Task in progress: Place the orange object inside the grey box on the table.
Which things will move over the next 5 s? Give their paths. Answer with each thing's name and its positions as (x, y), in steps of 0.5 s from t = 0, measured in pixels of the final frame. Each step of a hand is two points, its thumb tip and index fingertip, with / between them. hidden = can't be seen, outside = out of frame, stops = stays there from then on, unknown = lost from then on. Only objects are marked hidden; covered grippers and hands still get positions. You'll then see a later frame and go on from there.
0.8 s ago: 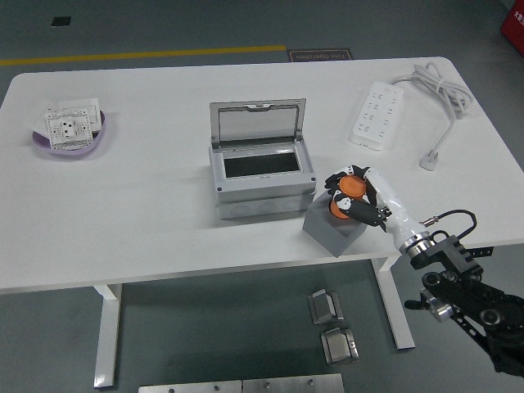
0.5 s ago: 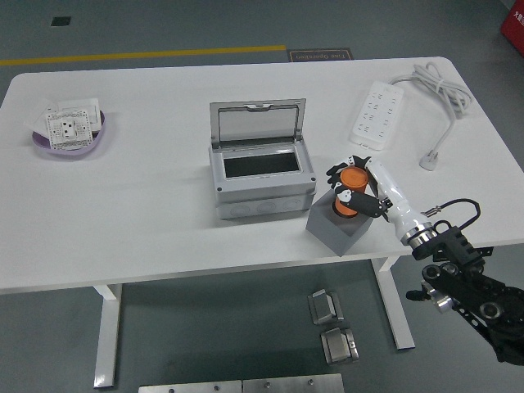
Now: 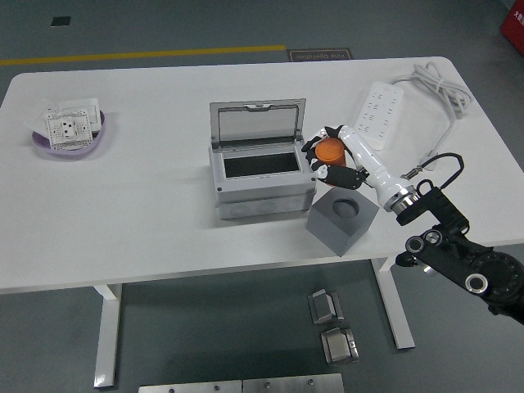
orange cylinder: (332, 160) (263, 146) (268, 150) (270, 152) (269, 159) hidden hidden hidden hidden hidden hidden
grey box with transparent hinged lid: (262, 160) (262, 160) (262, 160) (262, 160) (262, 160) (262, 160) (262, 160) (262, 160) (263, 167) (260, 175) (258, 177)
white and black robot hand: (314, 164)/(303, 149) (243, 160)/(232, 151) (246, 164)/(236, 154) (248, 165)/(238, 156) (247, 171)/(229, 136) (252, 169)/(231, 113) (240, 136)/(224, 75) (253, 117)/(244, 61) (263, 131)/(255, 81) (263, 163)/(251, 114) (271, 182)/(258, 134)
human hand: outside outside outside outside outside outside outside (218, 70)/(234, 78) (232, 96)/(247, 106) (245, 116)/(257, 130) (247, 118)/(260, 133)

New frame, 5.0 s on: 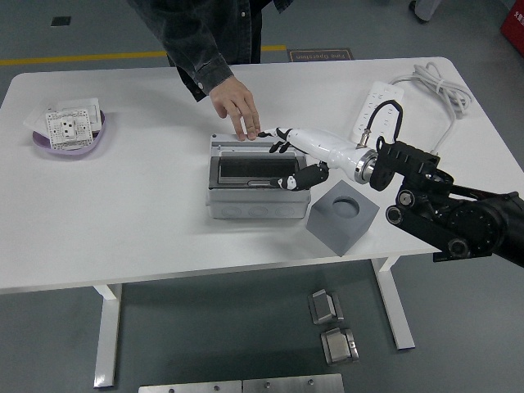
white and black robot hand: (271, 182)/(258, 134) (322, 150)/(318, 99) (385, 113)/(403, 62) (451, 100)/(459, 66) (479, 96)/(479, 72) (476, 98)/(472, 77) (474, 96)/(475, 73) (476, 92)/(482, 66) (472, 94)/(480, 68) (473, 95)/(482, 70) (477, 94)/(486, 70)
human hand: (247, 118)/(260, 133) (230, 61)/(244, 73) outside outside outside outside outside outside outside outside outside

